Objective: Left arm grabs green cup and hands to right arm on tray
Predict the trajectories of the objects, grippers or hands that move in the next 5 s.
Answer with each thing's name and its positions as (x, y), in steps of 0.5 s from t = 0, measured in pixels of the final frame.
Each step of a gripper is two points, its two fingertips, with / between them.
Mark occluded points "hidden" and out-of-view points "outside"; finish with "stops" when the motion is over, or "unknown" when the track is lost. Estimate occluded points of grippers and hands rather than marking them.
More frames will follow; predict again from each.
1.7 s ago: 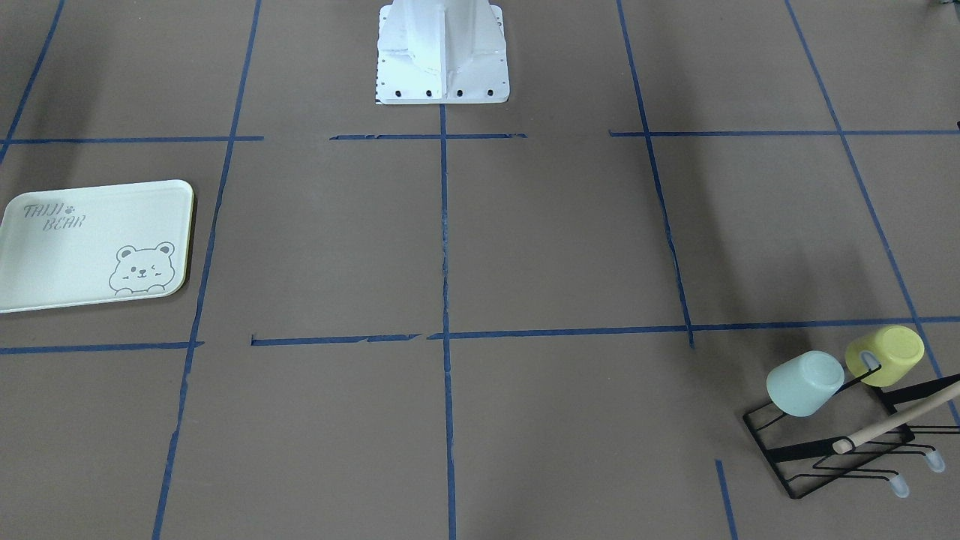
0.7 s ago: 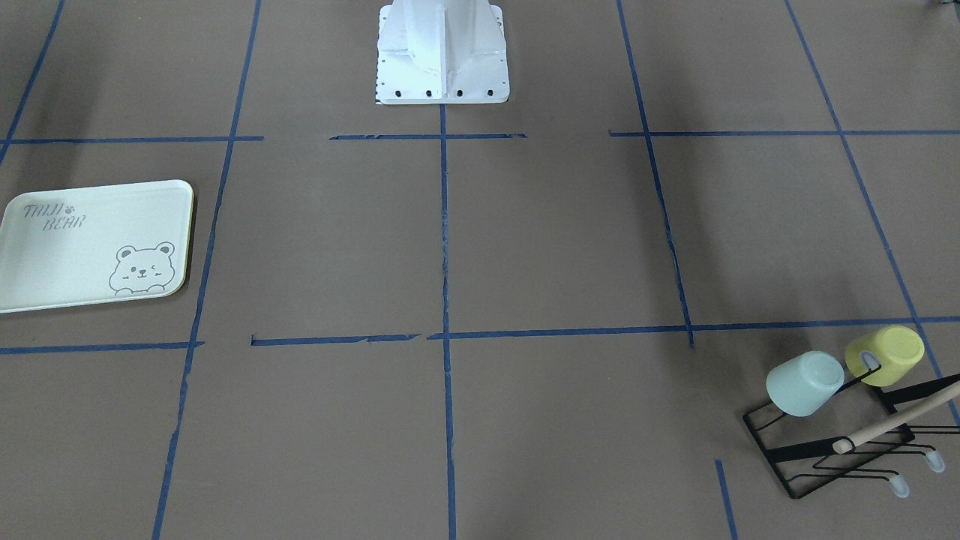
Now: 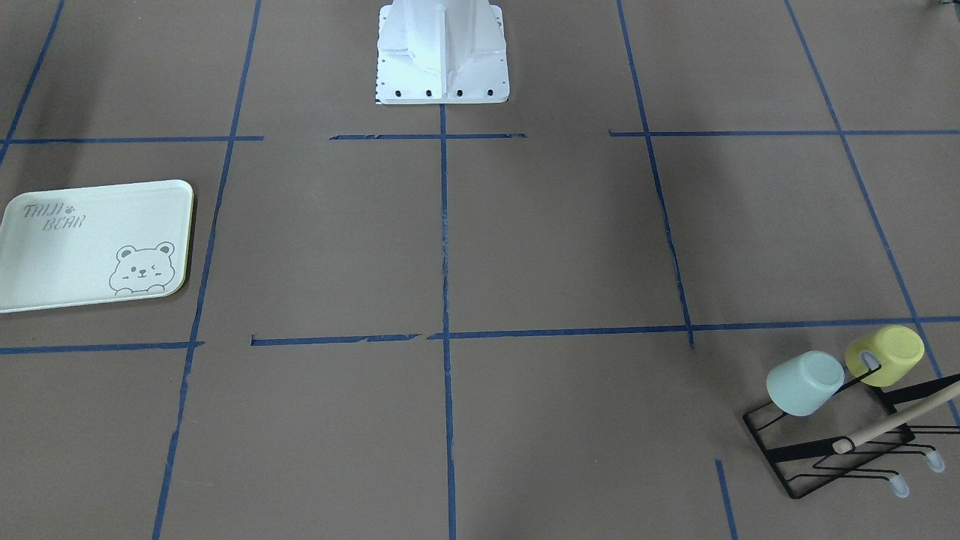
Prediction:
robot's left gripper: outside outside/(950, 211) outside/(903, 267) (929, 314)/(868, 337) (886, 364)/(826, 390) (868, 390)/(808, 413) (859, 392)/(799, 412) (869, 385)/(809, 404) (867, 382)/(808, 402) (863, 382)/(804, 401) (850, 380)/(791, 397)

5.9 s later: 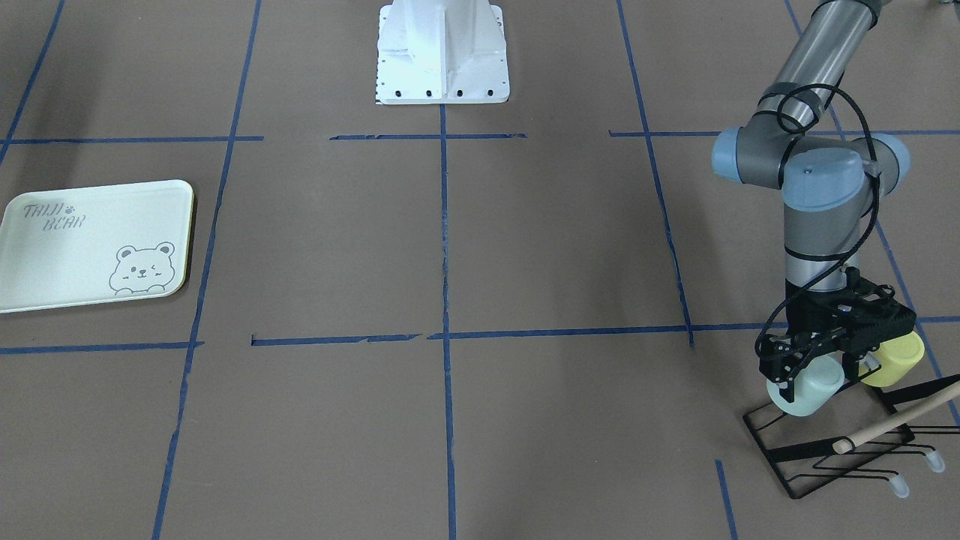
pale green cup: (806, 382) (803, 381) (801, 380) (828, 372) (856, 364) (839, 354) (799, 343) (698, 299) (585, 244) (554, 219) (524, 194)
robot's left gripper: (847, 379)/(789, 397) (841, 383)/(793, 398) (832, 381)/(792, 392) (845, 362)/(805, 373) (890, 362)/(847, 374) (920, 357)/(876, 368) (852, 343)/(818, 354) (708, 304)/(681, 312) (594, 243)/(572, 244) (545, 212)/(526, 209) (532, 201)/(514, 196)
robot's right gripper: outside outside outside outside outside outside outside outside (40, 157)/outside (78, 133)/(43, 169) (117, 126)/(90, 167)

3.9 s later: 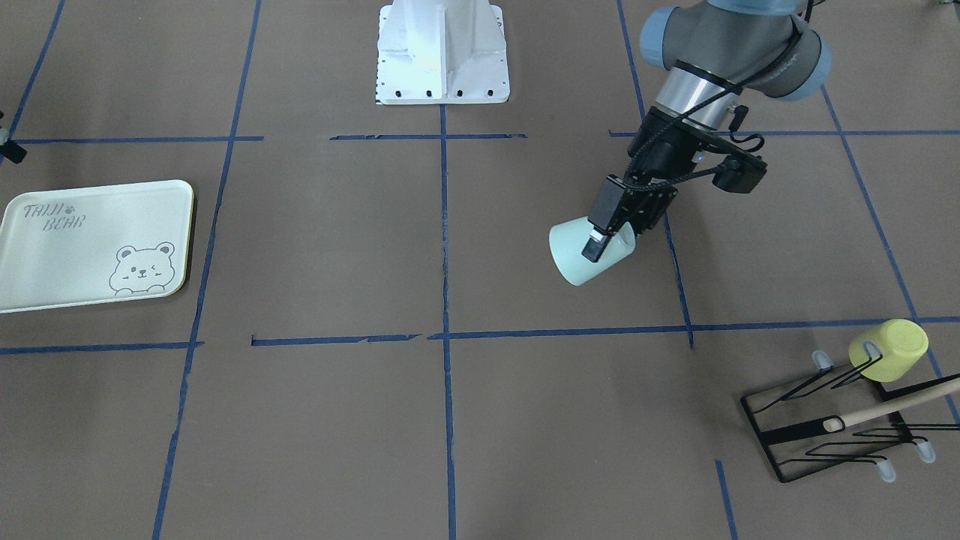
pale green cup: (591, 249) (560, 224) (530, 199) (503, 167) (483, 123) (469, 96) (467, 96) (467, 96) (467, 95) (459, 91) (452, 87)
robot's left gripper: (615, 254)/(592, 257) (549, 216)/(530, 213) (533, 202)/(515, 198) (520, 187)/(504, 179) (488, 135)/(478, 118) (477, 124)/(471, 104) (474, 122)/(467, 103) (475, 124)/(468, 104) (474, 123)/(467, 104) (467, 117)/(459, 99) (459, 113)/(452, 94)
robot's right gripper: (20, 159)/outside (75, 138)/(38, 172) (99, 127)/(70, 167) (204, 95)/(194, 144) (301, 39)/(300, 93) outside/(350, 56) (398, 14)/(403, 67) (421, 31)/(424, 83) (426, 36)/(429, 89) (433, 40)/(436, 93) (437, 45)/(438, 97)

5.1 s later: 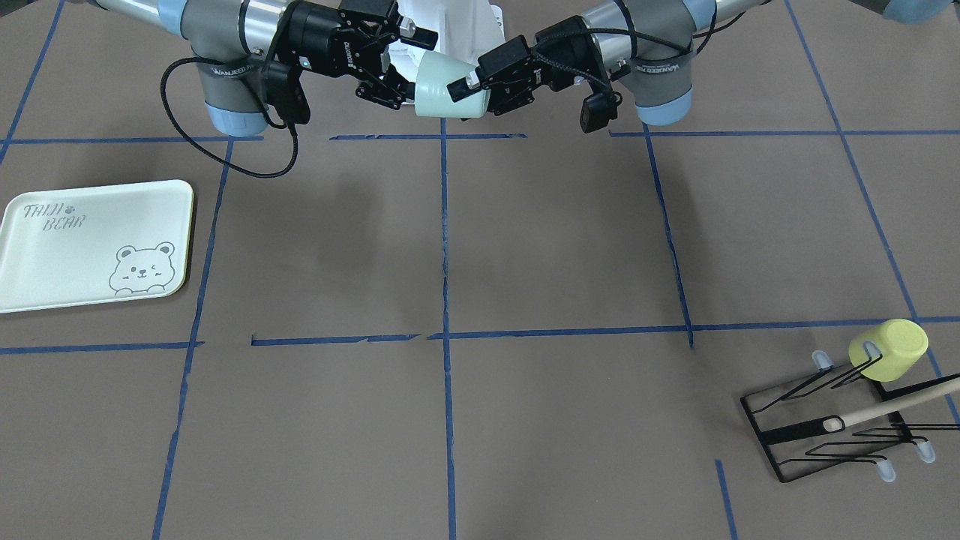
pale green cup: (451, 87) (451, 86) (451, 86) (452, 85) (453, 85) (454, 84) (433, 106) (407, 134) (365, 158) (263, 171) (164, 181)
robot's left gripper: (459, 112)/(452, 94) (458, 112)/(451, 94) (459, 112)/(452, 94) (458, 104)/(451, 85) (458, 104)/(451, 84) (467, 110)/(457, 81) (483, 120)/(475, 88) (535, 187)/(523, 163) (655, 240)/(619, 236) (778, 194)/(719, 191) (927, 166)/(860, 158)
robot's right gripper: (438, 45)/(438, 97) (446, 51)/(446, 91) (449, 51)/(449, 88) (451, 64)/(450, 86) (453, 69)/(452, 82) (453, 70)/(453, 73) (453, 68)/(453, 71) (441, 92)/(440, 94) (382, 155)/(381, 156) (303, 163)/(300, 163) (182, 182)/(178, 182)

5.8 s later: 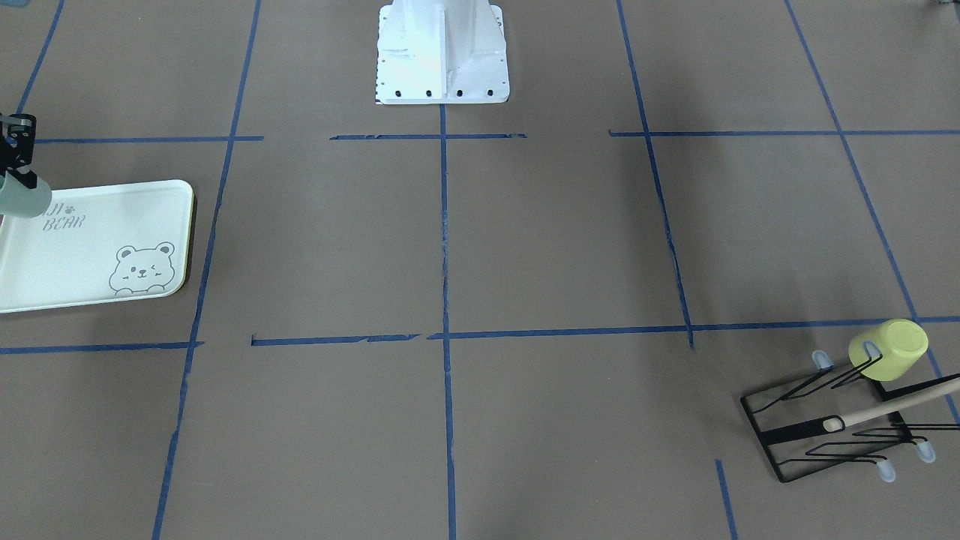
pale green cup: (15, 192) (25, 213) (40, 223) (55, 231) (61, 234) (67, 238) stops
robot's right gripper: (34, 183)/(31, 184) (48, 208)/(45, 209) (81, 221)/(78, 221) (90, 231)/(88, 231) (108, 234)/(90, 237) (121, 220)/(63, 230) (46, 200)/outside outside outside outside outside

